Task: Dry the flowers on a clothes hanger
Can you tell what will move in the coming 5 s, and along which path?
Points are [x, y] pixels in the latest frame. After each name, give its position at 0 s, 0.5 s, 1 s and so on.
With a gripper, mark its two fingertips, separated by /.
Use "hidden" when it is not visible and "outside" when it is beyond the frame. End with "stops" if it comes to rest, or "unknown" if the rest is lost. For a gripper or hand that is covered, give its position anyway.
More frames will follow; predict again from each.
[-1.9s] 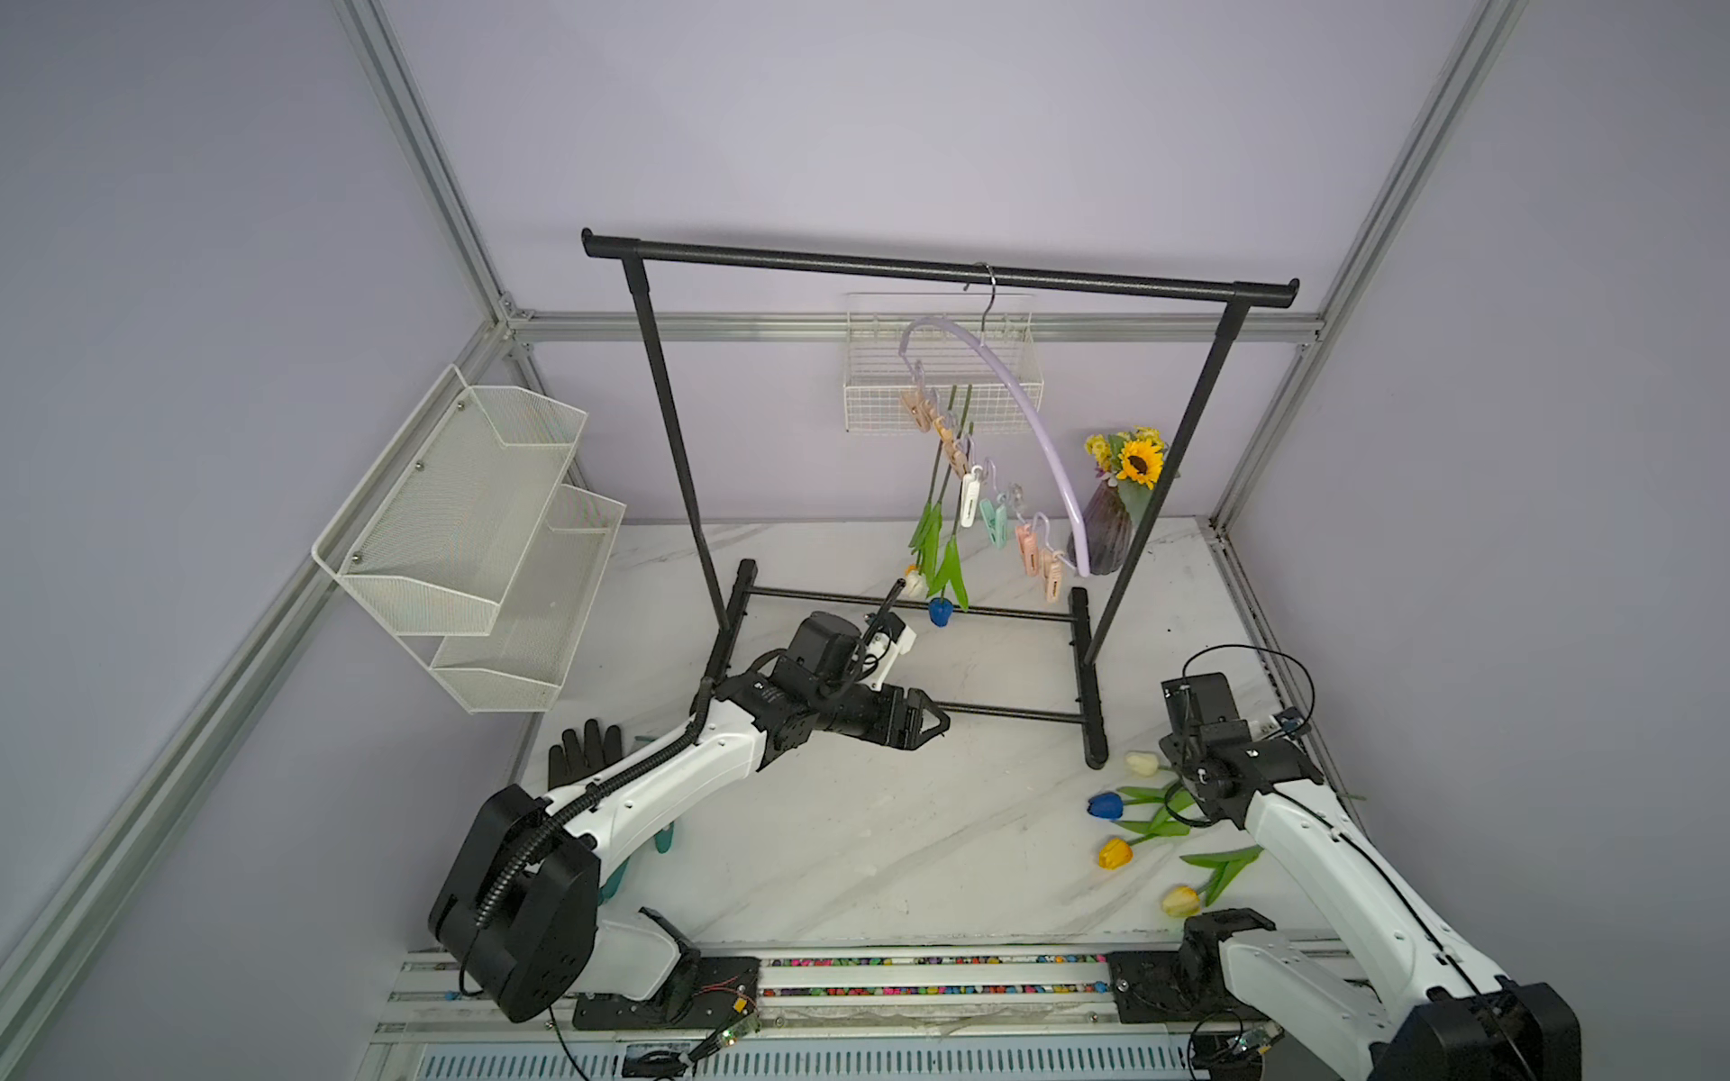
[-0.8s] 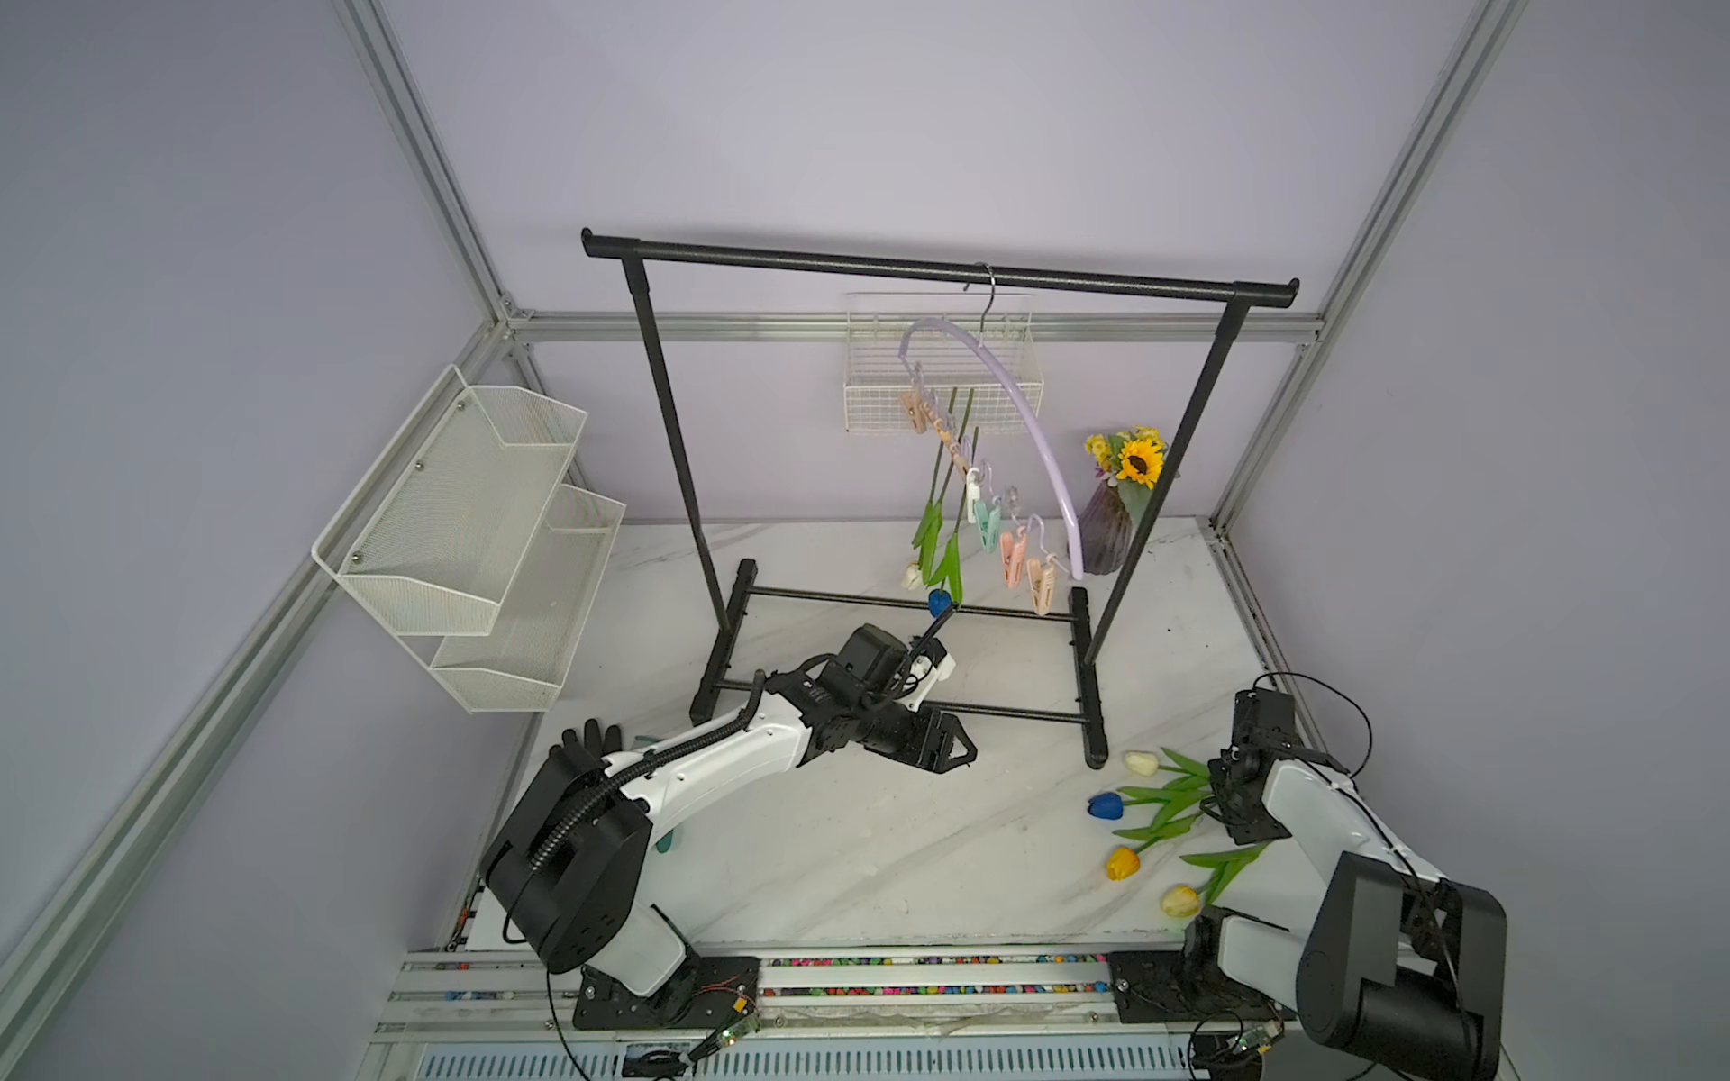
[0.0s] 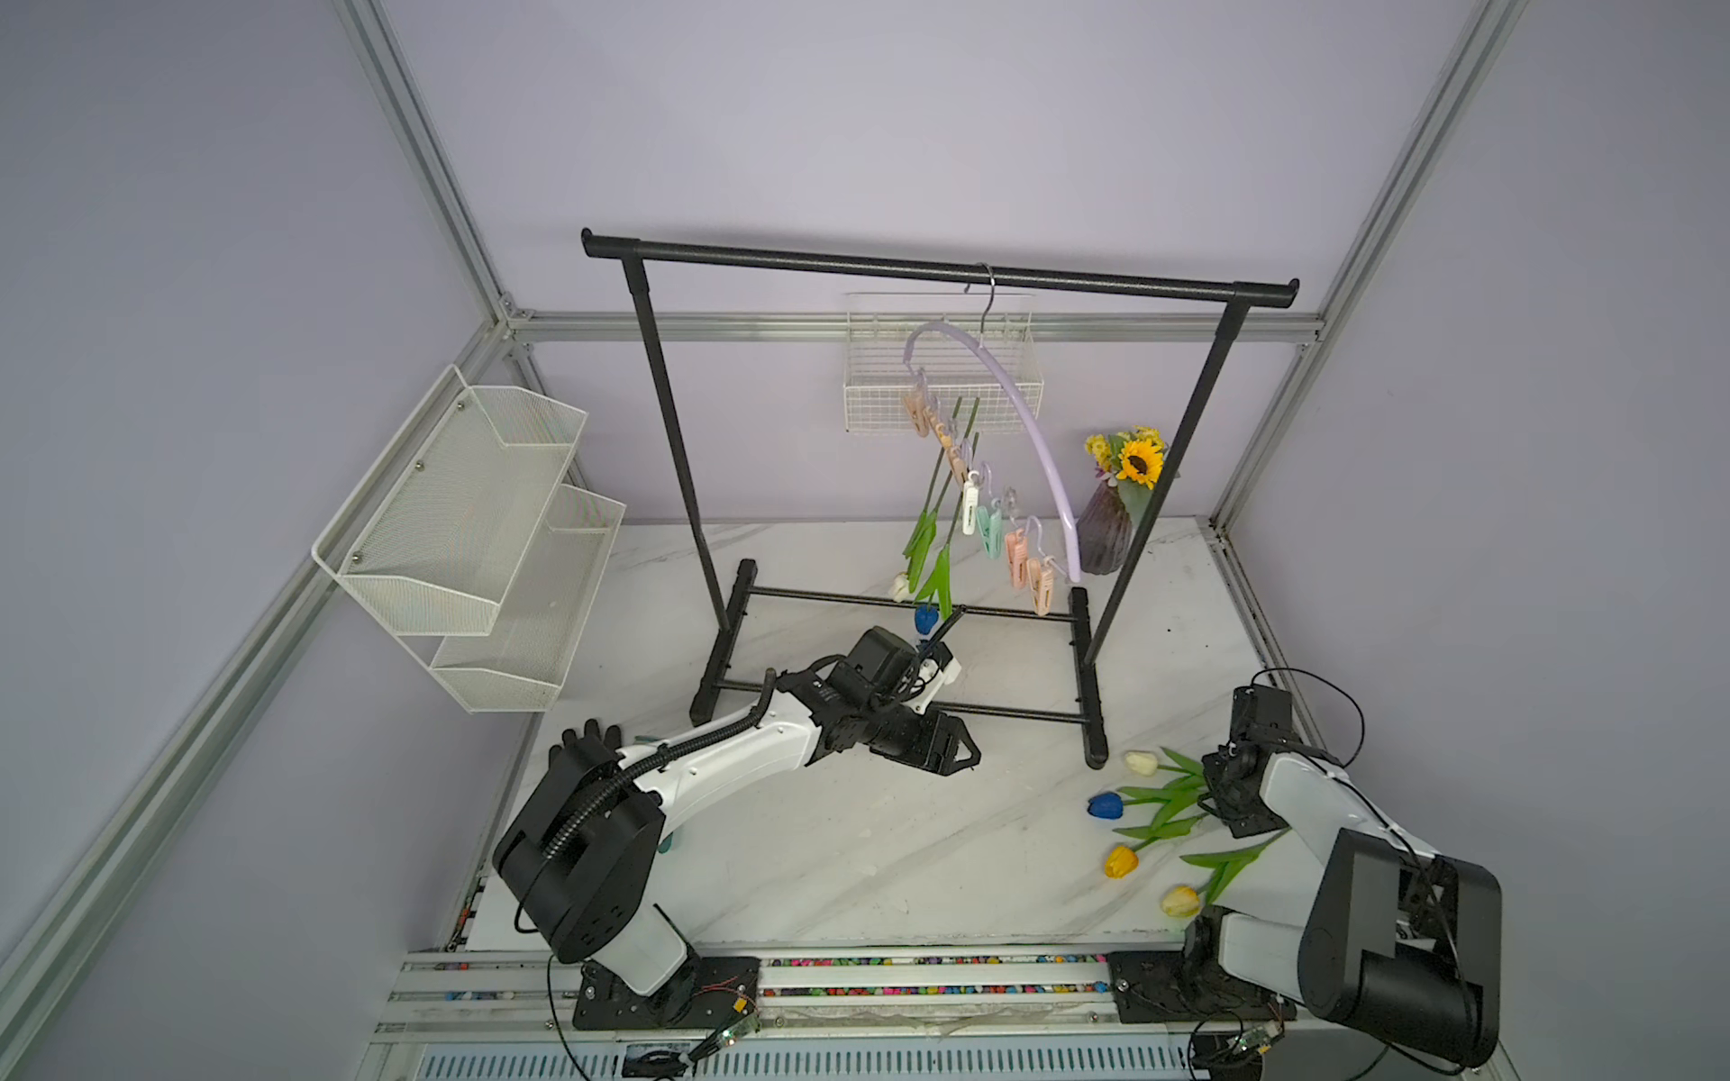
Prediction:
orange tulip: [1176, 827] [1175, 767] [1174, 706] [1173, 646] [1140, 613] [1077, 594] [1042, 568] [1007, 559] [972, 550] stops
robot's left gripper: [943, 751]/[979, 760] [944, 751]/[979, 760] [954, 710]/[990, 719] [885, 592]/[921, 596] [864, 524]/[899, 532] [883, 485]/[916, 501] [908, 475]/[933, 501] [907, 478]/[935, 509] [919, 475]/[941, 504] [952, 489]/[972, 515] [951, 484]/[976, 508]
robot's right gripper: [1235, 796]/[1242, 813] [1239, 802]/[1242, 807] [1260, 715]/[1263, 719] [1209, 582]/[1211, 584] [1159, 543]/[1161, 542] [1082, 533]/[1083, 532] [1039, 510]/[1041, 509] [994, 487]/[996, 485] [962, 481]/[964, 480] stops

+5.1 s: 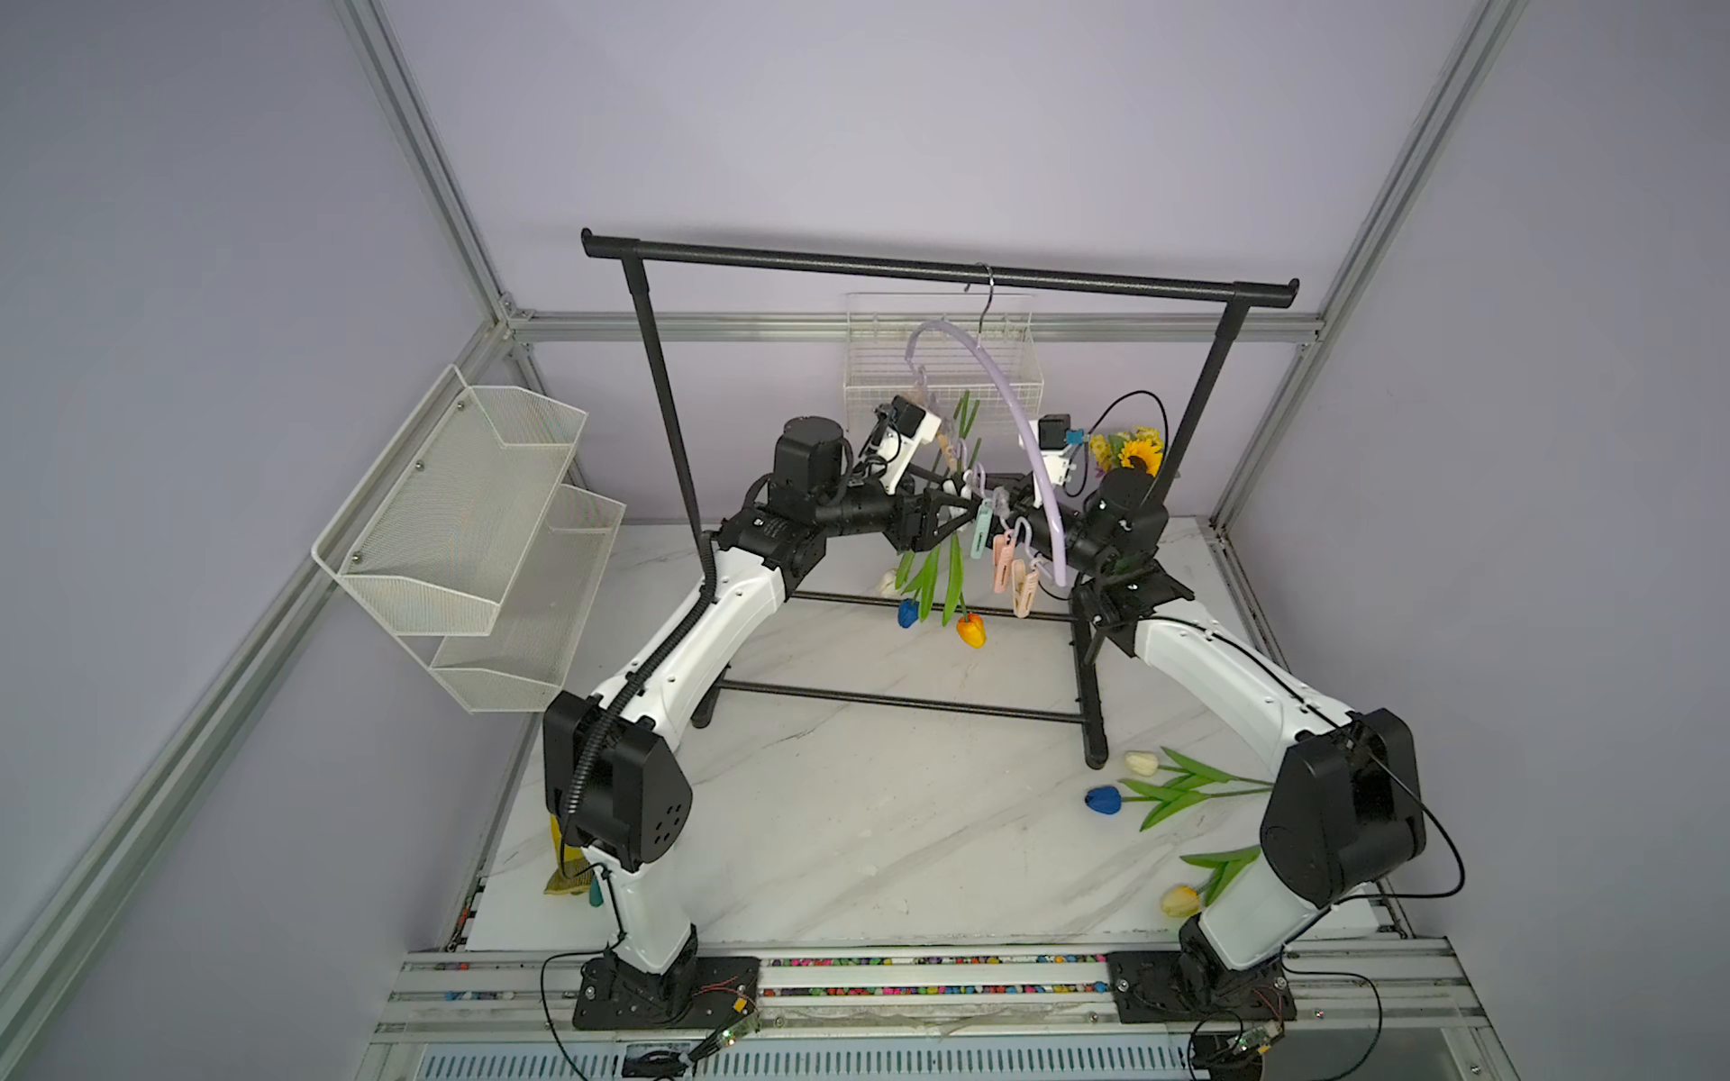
orange tulip: [960, 546] [962, 546] [969, 548] [968, 575] [965, 606] [961, 630] [957, 632] [957, 635] [957, 616] [957, 592] [954, 574]
robot's left gripper: [954, 485]/[979, 508] [956, 481]/[975, 498] [961, 485]/[973, 495] [966, 485]/[974, 493] [967, 485]/[974, 492] [968, 485]/[975, 491] [969, 485]/[975, 491] [966, 483]/[978, 494] [958, 475]/[987, 501] [950, 453]/[982, 486] [912, 479]/[951, 509]
robot's right gripper: [950, 481]/[952, 479] [954, 480]/[956, 478] [959, 481]/[962, 480] [976, 503]/[979, 502] [974, 544]/[976, 544] [959, 554]/[960, 554] [956, 555]/[958, 555] [956, 555]/[957, 555] [957, 553]/[959, 553] [967, 555]/[980, 552] [993, 600]/[1017, 597]

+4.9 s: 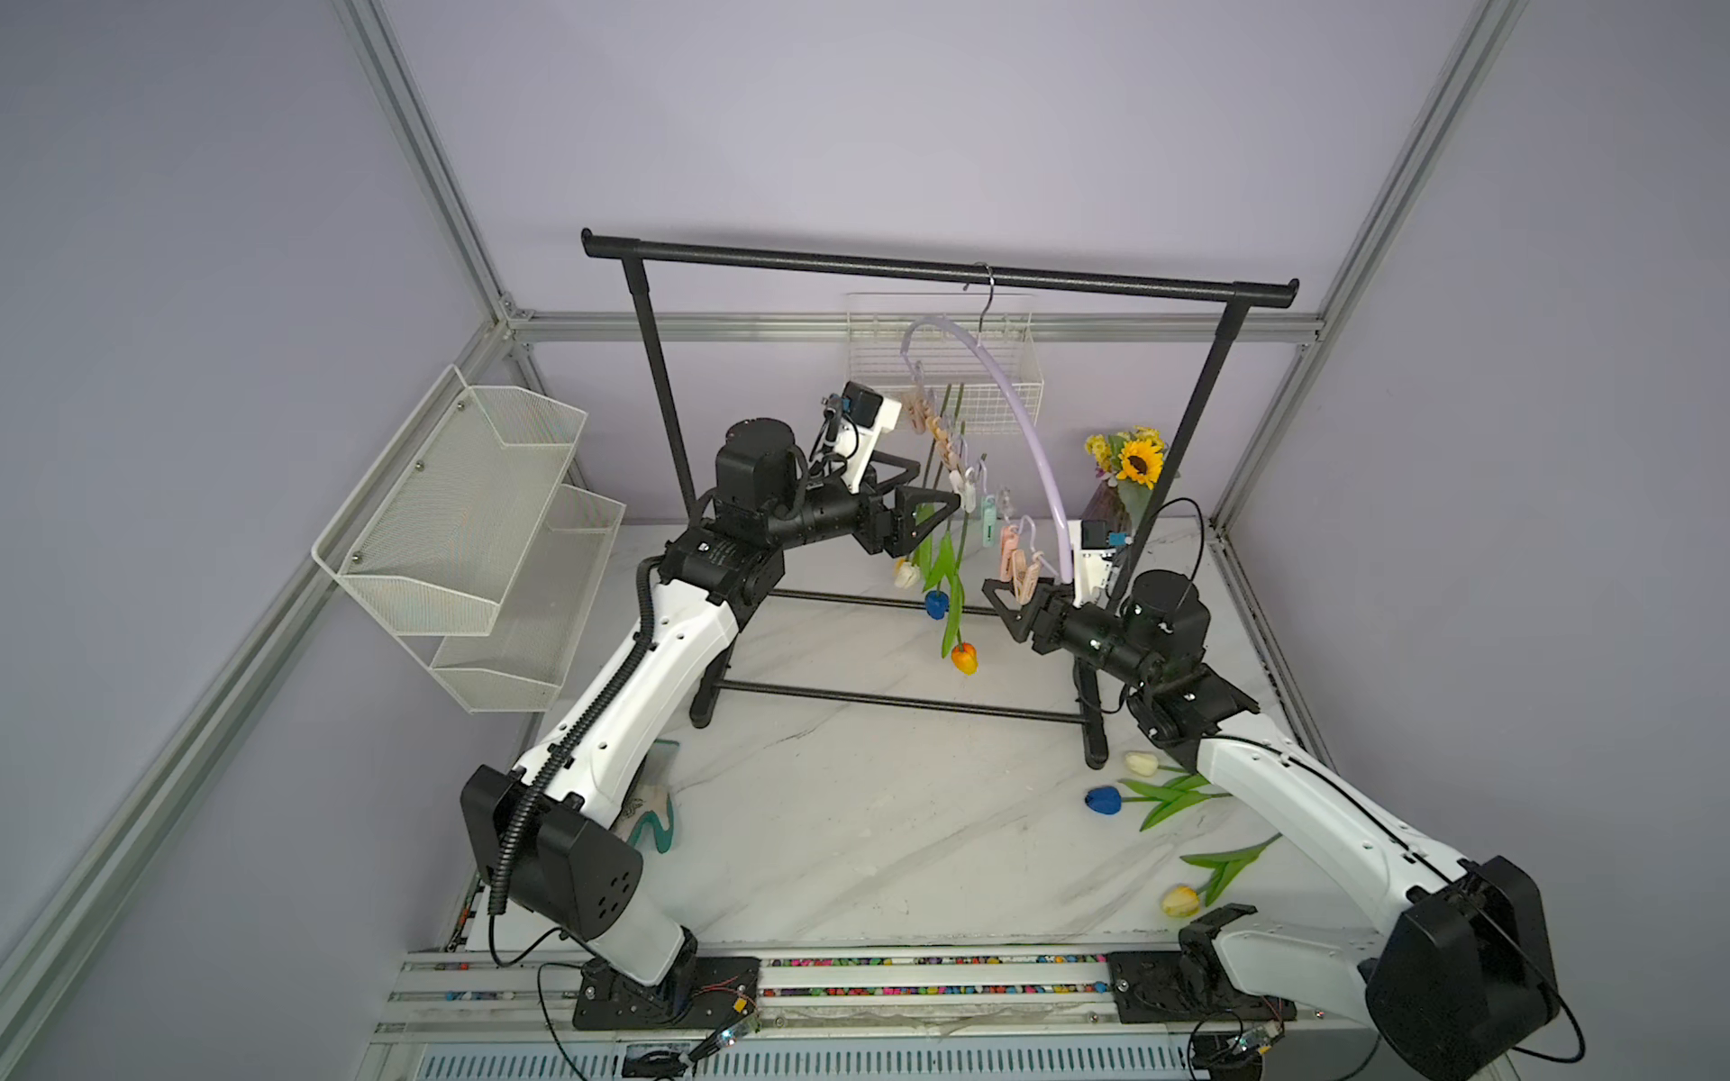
blue tulip: [1173, 792] [1173, 792] [1173, 792] [1173, 792] [1173, 792] [1173, 792] [1173, 792] [1173, 790] [1171, 778] [1175, 706] [1167, 639]
robot's left gripper: [921, 468]/[958, 499] [851, 558]/[899, 583] [822, 625]/[874, 639] [824, 633]/[875, 642] [830, 640]/[879, 647] [836, 642]/[883, 648] [838, 642]/[884, 648] [839, 640]/[885, 647] [839, 639]/[885, 646] [839, 626]/[886, 632] [844, 577]/[891, 587]
robot's right gripper: [984, 585]/[1007, 581] [1048, 654]/[1087, 665] [1129, 695]/[1176, 729] [1217, 751]/[1249, 799] [1251, 792]/[1271, 833] [1233, 778]/[1246, 810] [1230, 788]/[1238, 809] [1233, 790]/[1237, 797] [1229, 774]/[1231, 779] [1228, 669]/[1230, 673] [1206, 562]/[1209, 563]

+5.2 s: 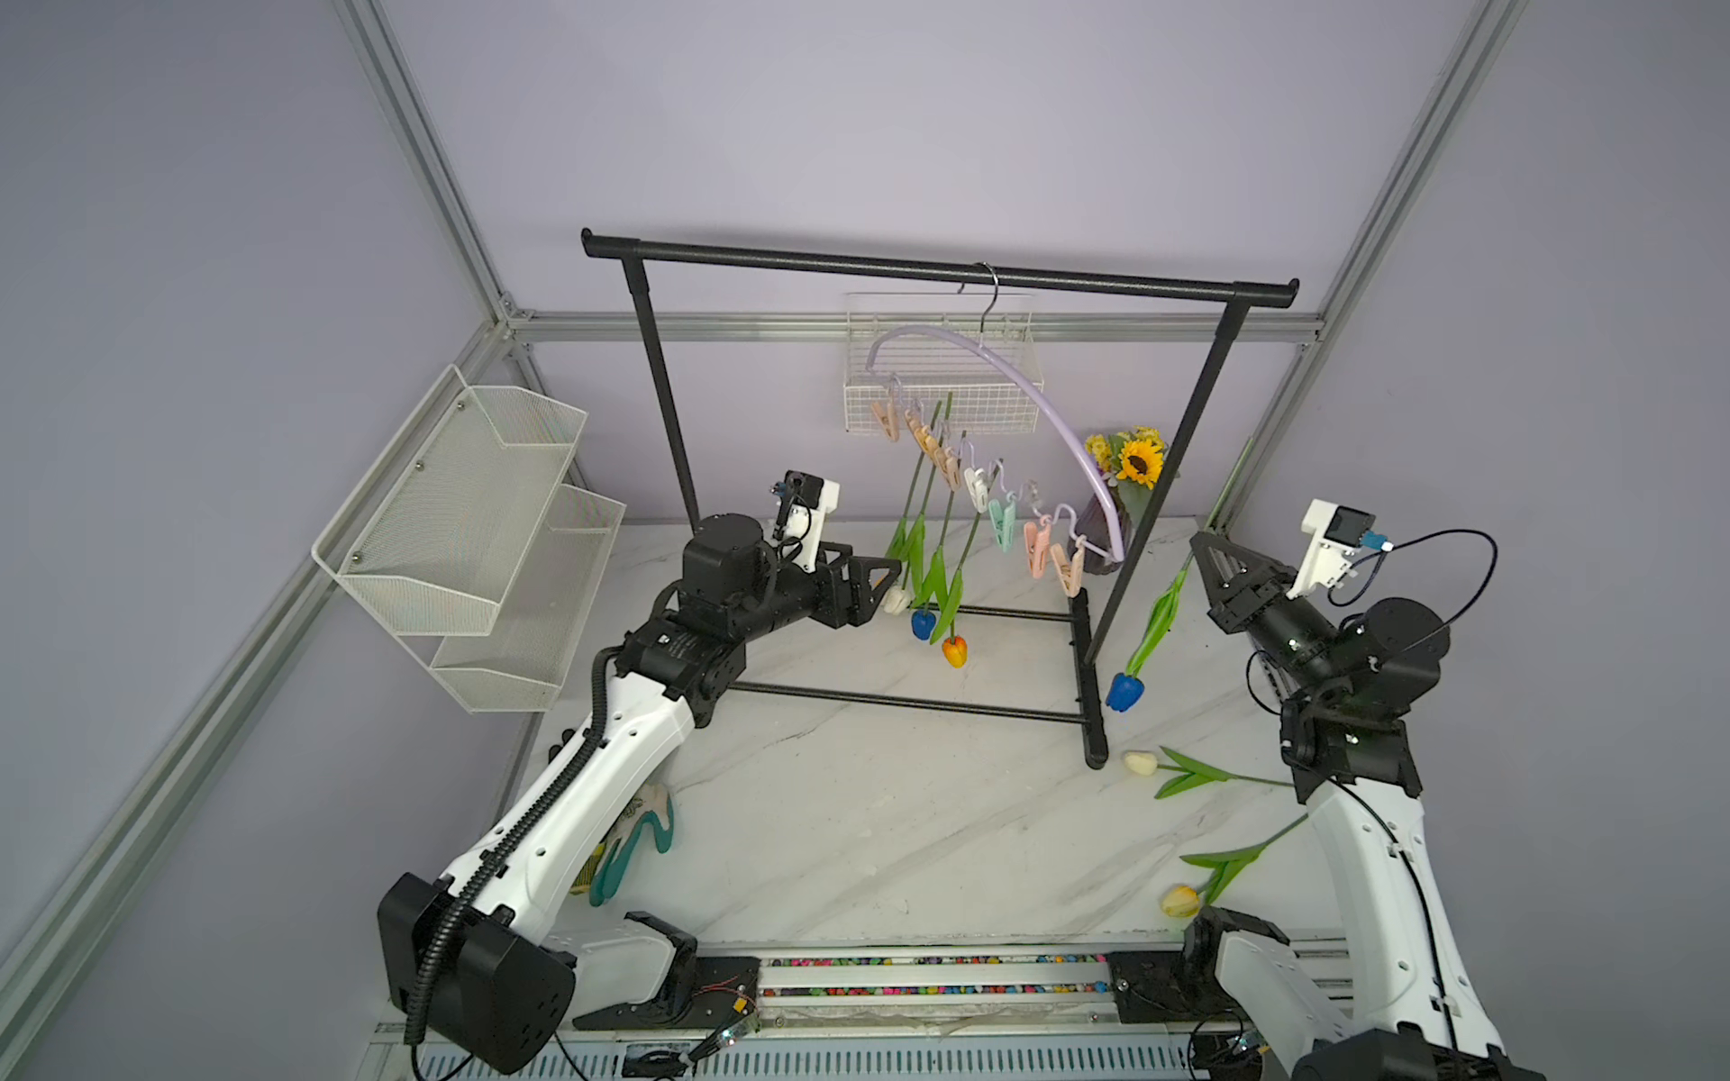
blue tulip: [1162, 613] [1118, 595] [1073, 576] [1031, 562] [1011, 561] [1009, 567] [1011, 574] [1002, 606] [983, 635] [972, 640] [967, 638]
robot's left gripper: [854, 551]/[900, 566] [912, 516]/[948, 545] [956, 503]/[987, 529] [975, 498]/[1001, 520] [990, 499]/[1018, 522] [996, 501]/[1016, 517] [1001, 502]/[1012, 511] stops
robot's right gripper: [1196, 537]/[1198, 538] [1127, 518]/[1129, 517] [1088, 499]/[1090, 498] [1034, 498]/[1036, 497] [1009, 503]/[1010, 502] [1007, 504]/[1009, 503] [1015, 506]/[1017, 505] [1018, 541]/[1020, 541] [991, 571]/[992, 571] stops

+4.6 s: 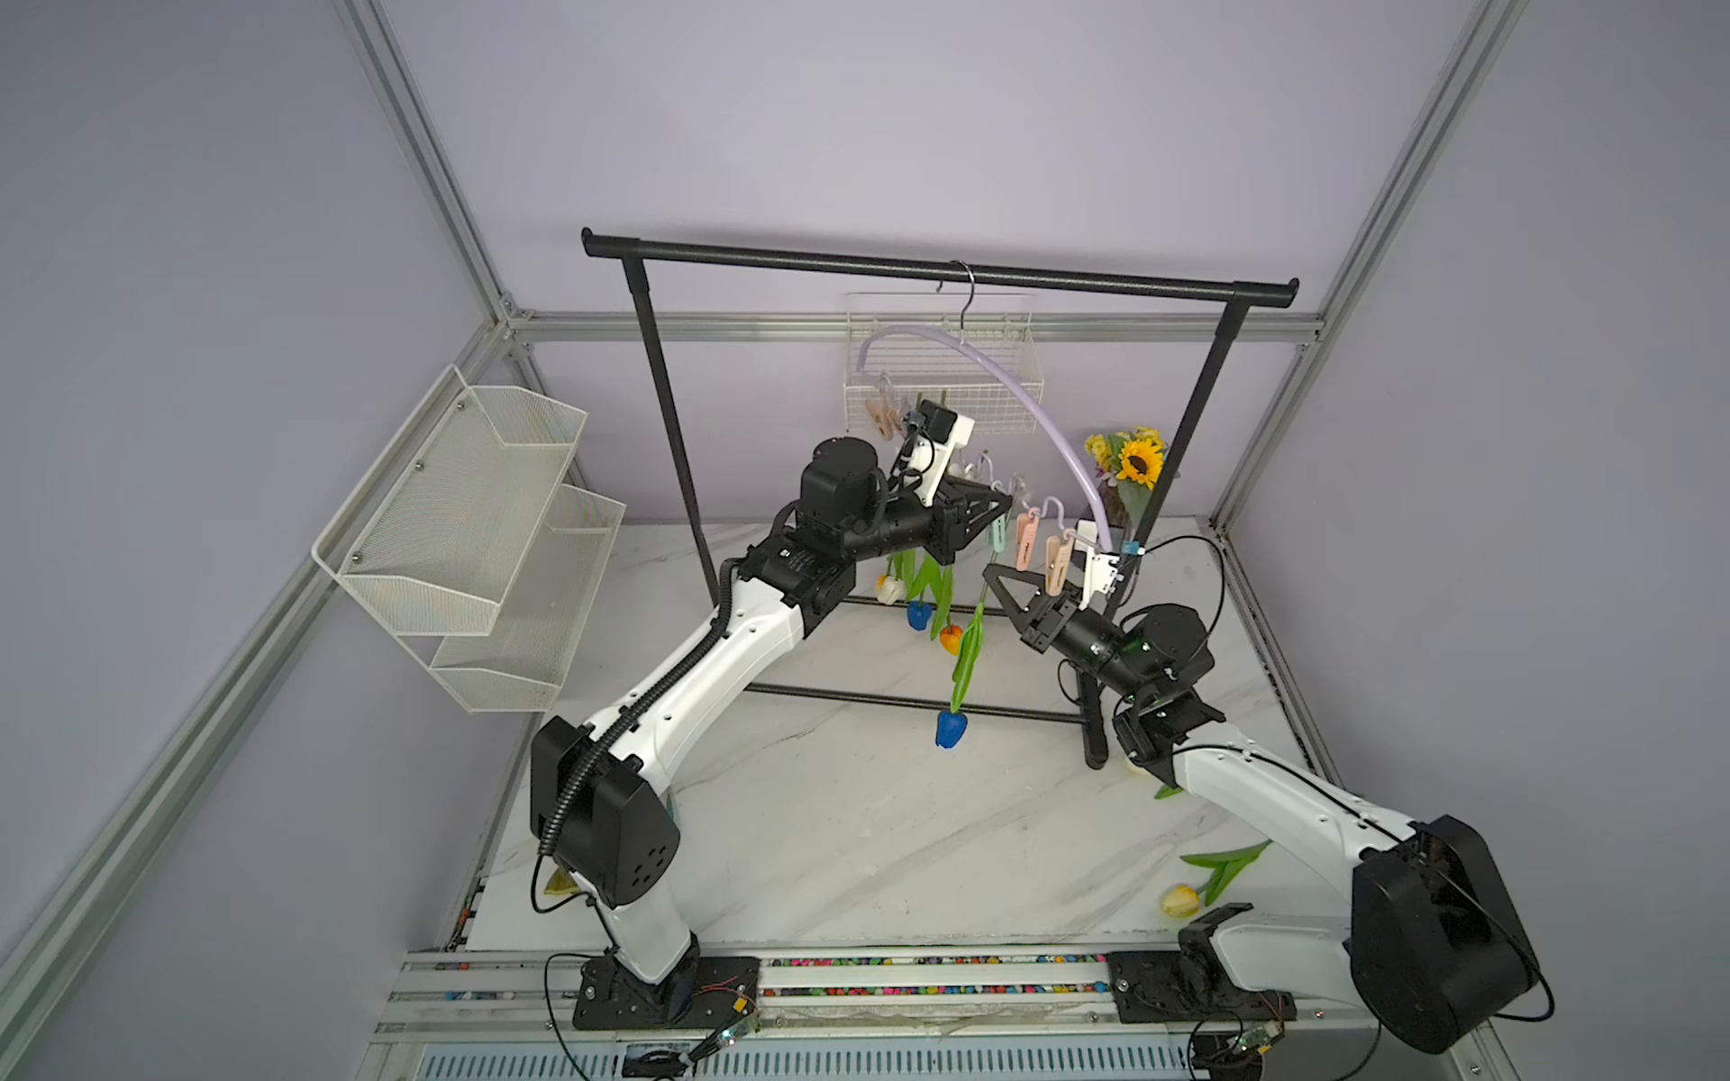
blue tulip: [970, 640] [966, 637] [961, 634] [962, 624] [966, 611] [967, 600] [965, 590] stops
robot's left gripper: [1003, 495]/[1009, 499] [1003, 495]/[1009, 500] [1003, 494]/[1009, 498] [996, 489]/[1018, 506] [983, 488]/[1018, 513] [957, 485]/[994, 511] [923, 516]/[963, 543] [879, 580]/[926, 600] [874, 598]/[922, 613] stops
robot's right gripper: [985, 571]/[986, 571] [981, 570]/[982, 569] [981, 564]/[982, 564] [980, 562]/[980, 562] [981, 566]/[985, 564] [997, 608]/[1009, 605] [1040, 646]/[1065, 651] [1137, 688]/[1178, 714] [1229, 715]/[1255, 758] [1255, 764]/[1269, 799] [1244, 765]/[1257, 796]

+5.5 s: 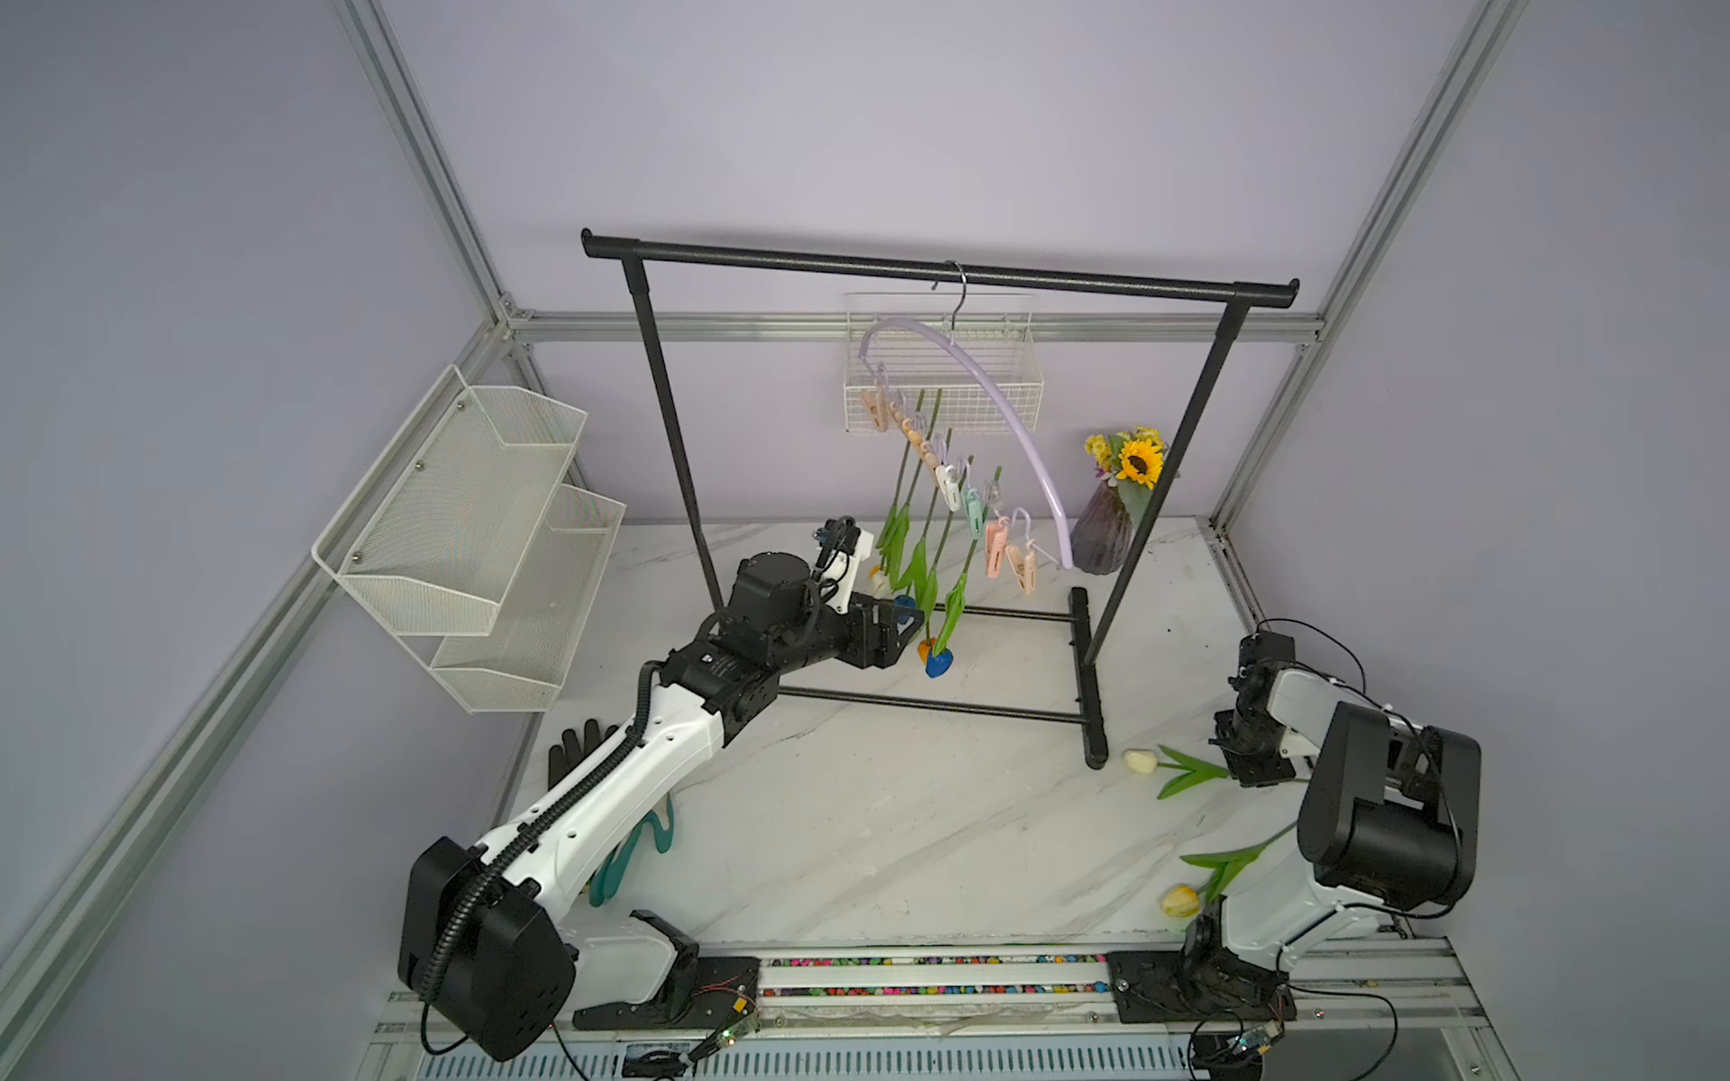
cream white tulip: [1198, 773] [1200, 765] [1198, 697] [1179, 595] [1151, 573] [1115, 572] [1063, 592] [1030, 599] [1018, 597] [1008, 594] [1005, 593]
robot's left gripper: [875, 602]/[922, 617] [875, 600]/[922, 615] [875, 595]/[923, 610] [878, 582]/[924, 599] [905, 550]/[943, 573] [941, 534]/[971, 561] [957, 520]/[980, 541] [974, 521]/[994, 540] [985, 520]/[1006, 540] stops
robot's right gripper: [1247, 767]/[1252, 781] [1239, 755]/[1241, 758] [1235, 674]/[1237, 677] [1204, 563]/[1206, 565] [1180, 519]/[1181, 519] [1127, 539]/[1128, 538] [1065, 560]/[1066, 559] [1027, 570]/[1028, 569] [1013, 566]/[1014, 565] stops

